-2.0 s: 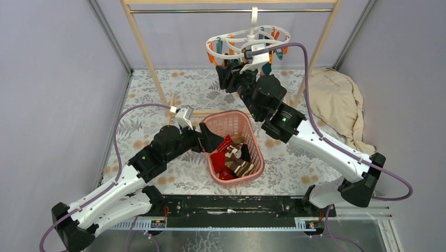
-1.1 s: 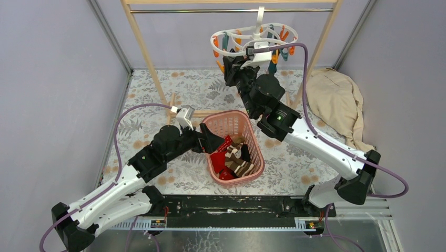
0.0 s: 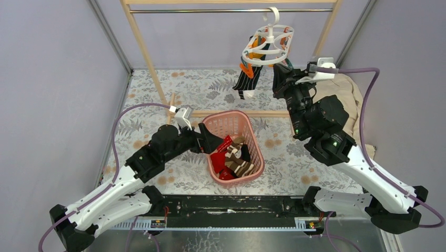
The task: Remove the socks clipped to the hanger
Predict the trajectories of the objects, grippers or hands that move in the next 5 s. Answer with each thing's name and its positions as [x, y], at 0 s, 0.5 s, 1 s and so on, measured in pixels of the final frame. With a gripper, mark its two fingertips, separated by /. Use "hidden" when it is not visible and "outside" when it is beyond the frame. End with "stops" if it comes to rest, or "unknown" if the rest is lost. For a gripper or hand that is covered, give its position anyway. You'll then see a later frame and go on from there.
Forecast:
yellow sock: [256, 48] [256, 47] [260, 46] [264, 49] [266, 49] hidden [270, 64] [269, 61] [259, 45] stops
dark green reindeer sock: [261, 54] [267, 56] [271, 66] hidden [277, 80] [281, 84] [286, 84] [288, 78] [276, 57] [273, 67] [264, 58]
black striped sock: [246, 81] [241, 77] [244, 75] [246, 72] [245, 70] [243, 66] [249, 63] [251, 64] [242, 64] [252, 77] [250, 82]
robot's left gripper: [210, 138]/[224, 140] [209, 138]/[224, 140] [210, 138]/[224, 140] [210, 138]/[225, 140] [210, 138]/[225, 140] [211, 138]/[225, 140] [210, 138]/[225, 141] [210, 138]/[225, 140] [210, 136]/[225, 139] [210, 94]/[229, 96] [220, 63]/[238, 63]
robot's right gripper: [276, 64]/[279, 64] [302, 62]/[305, 62] [268, 56]/[285, 51] [245, 66]/[259, 62] [247, 64]/[260, 61] [226, 44]/[245, 34] [245, 52]/[265, 45] [275, 40]/[295, 39] [291, 38]/[310, 41] [297, 37]/[316, 39] [290, 60]/[306, 59]

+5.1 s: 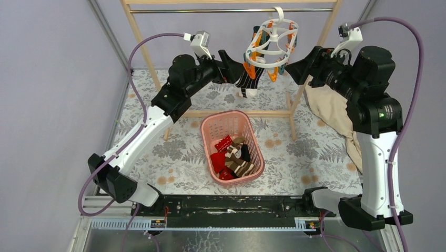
white clip hanger: [272, 43] [275, 43] [278, 42] [279, 39] [282, 36] [282, 34] [275, 35] [269, 36] [271, 36] [275, 36] [281, 37]
yellow sock: [259, 46] [259, 49] [254, 52] [256, 52] [265, 48] [266, 48] [251, 52] [238, 56] [237, 55] [249, 54] [255, 53]
dark green reindeer sock: [261, 54] [259, 64] [250, 62] [251, 64] [261, 58] [264, 55] [253, 57] [243, 58] [240, 53] [241, 51] [247, 49]
black striped sock: [249, 81] [251, 84] [257, 84] [260, 84] [266, 80] [267, 78] [257, 80] [250, 83] [253, 84] [263, 82] [266, 82]
robot's left gripper: [228, 63]/[244, 64] [246, 65]/[260, 69] [261, 66]/[276, 71] [263, 68]/[279, 73] [259, 75]/[274, 81] [241, 82]/[256, 88] [230, 89]/[246, 95] [228, 93]/[244, 99] [218, 98]/[236, 103] [209, 100]/[228, 103] [224, 86]/[243, 90]
robot's right gripper: [287, 66]/[303, 65] [290, 72]/[304, 70] [286, 72]/[298, 73] [285, 59]/[295, 65] [288, 52]/[290, 54] [286, 49]/[288, 51] [277, 47]/[279, 48] [284, 49]/[285, 50] [289, 53]/[289, 54] [292, 56]/[292, 58] [299, 54]/[299, 55]

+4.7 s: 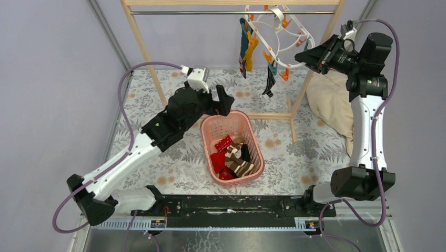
white clip hanger: [279, 37] [282, 37] [282, 37] [283, 37] [284, 37] [281, 37] [273, 41] [268, 44] stops
yellow sock: [250, 52] [259, 54] [258, 56] [259, 56] [260, 55] [247, 61] [236, 66] [229, 69] [238, 75] [246, 80] [247, 81]
dark green reindeer sock: [243, 49] [251, 50] [249, 49] [250, 49] [252, 49] [248, 57] [236, 62] [227, 65] [230, 69] [231, 73] [227, 75]
black striped sock: [269, 81] [263, 83] [265, 84] [267, 86] [268, 88] [265, 84] [261, 84] [257, 86] [261, 87] [265, 87] [268, 83]
robot's left gripper: [213, 94]/[233, 98] [232, 79]/[251, 84] [241, 70]/[259, 75] [247, 60]/[264, 63] [257, 51]/[257, 51] [244, 56]/[244, 56] [229, 59]/[229, 59] [230, 64]/[230, 64] [241, 70]/[241, 70] [246, 77]/[246, 77] [242, 79]/[242, 79]
robot's right gripper: [296, 56]/[297, 57] [299, 54]/[299, 55] [299, 54]/[300, 55] [299, 53]/[300, 55] [300, 52]/[301, 54] [300, 50]/[301, 53] [305, 43]/[314, 50] [311, 72]/[319, 74] [282, 78]/[287, 78] [257, 73]/[264, 72] [249, 75]/[258, 74]

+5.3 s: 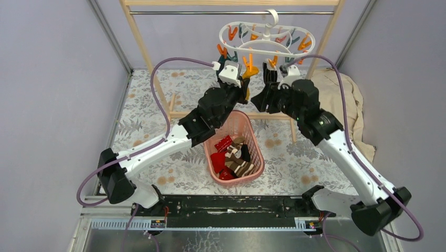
yellow sock: [248, 81] [254, 80] [256, 82] [257, 83] [257, 84] [256, 85] [256, 86] [256, 85] [256, 85] [257, 86] [258, 89]
dark green reindeer sock: [224, 77] [227, 77] [227, 78] [227, 80] [231, 79] [231, 80] [229, 83] stops
robot's left gripper: [248, 78]/[248, 78] [255, 76]/[255, 76] [257, 82]/[257, 82] [256, 82]/[259, 83] [238, 78]/[256, 80] [241, 74]/[258, 75] [245, 62]/[260, 63] [249, 59]/[262, 60] [251, 57]/[261, 58] [256, 59]/[259, 59] [255, 58]/[258, 58]

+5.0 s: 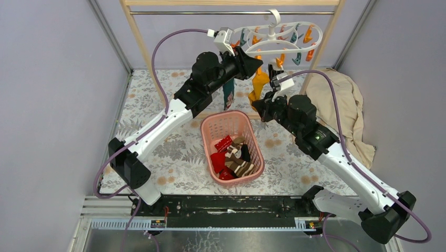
yellow sock: [258, 89] [250, 114] [237, 135] [229, 141] [220, 143] stops
dark green reindeer sock: [229, 85] [230, 84] [228, 82] [228, 79] [227, 79] [228, 76] stops
black striped sock: [275, 81] [275, 81] [275, 82] [275, 79] [273, 83] [273, 83] [274, 83] [272, 84] [270, 85] [271, 85] [268, 87]
robot's left gripper: [255, 58]/[258, 58] [254, 58]/[257, 58] [245, 67]/[257, 68] [235, 75]/[251, 78] [218, 96]/[232, 102] [193, 121]/[205, 127] [181, 139]/[191, 144] [186, 145]/[197, 147] [192, 143]/[206, 144] [196, 142]/[210, 144] [197, 125]/[214, 126]
robot's right gripper: [254, 102]/[254, 102] [246, 124]/[246, 124] [238, 144]/[238, 144] [234, 147]/[246, 138] [241, 145]/[254, 134] [255, 154]/[269, 145] [267, 160]/[281, 154] [270, 162]/[283, 158] [265, 150]/[281, 148] stops

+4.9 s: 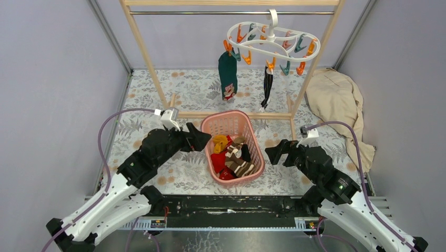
dark green reindeer sock: [228, 75] [230, 72] [230, 72] [232, 72] [230, 70] [224, 66] [222, 75] [221, 83] [224, 87] stops
robot's left gripper: [196, 134]/[212, 136] [207, 97]/[226, 98] [214, 86]/[232, 89] [219, 78]/[234, 80] [228, 73]/[228, 73] [222, 69]/[222, 69] [220, 81]/[220, 81] [223, 88]/[223, 88] [226, 93]/[226, 93] [228, 96]/[228, 96] [226, 93]/[229, 92]
robot's right gripper: [266, 149]/[283, 147] [267, 149]/[283, 147] [266, 150]/[282, 148] [267, 152]/[283, 150] [266, 153]/[282, 151] [258, 156]/[272, 151] [248, 135]/[261, 131] [236, 121]/[252, 116] [226, 117]/[242, 108] [223, 118]/[238, 109] [229, 110]/[229, 110]

